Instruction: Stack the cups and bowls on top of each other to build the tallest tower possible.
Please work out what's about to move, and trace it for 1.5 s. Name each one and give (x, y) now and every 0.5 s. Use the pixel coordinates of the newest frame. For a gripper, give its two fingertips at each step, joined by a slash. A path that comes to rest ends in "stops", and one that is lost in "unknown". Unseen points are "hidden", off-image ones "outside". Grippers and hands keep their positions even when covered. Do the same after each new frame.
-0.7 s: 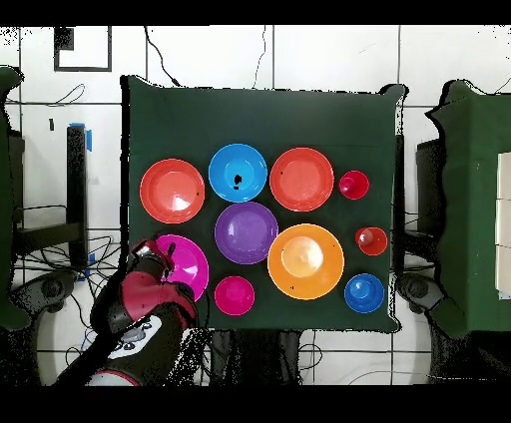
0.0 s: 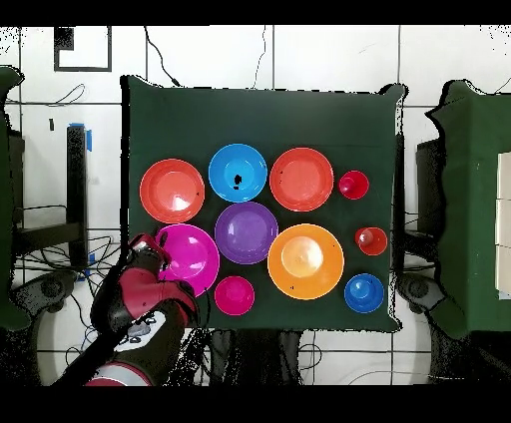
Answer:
gripper: (162, 230)/(165, 233) (163, 230)/(165, 233) (164, 243)/(164, 243) (166, 250)/(166, 250)

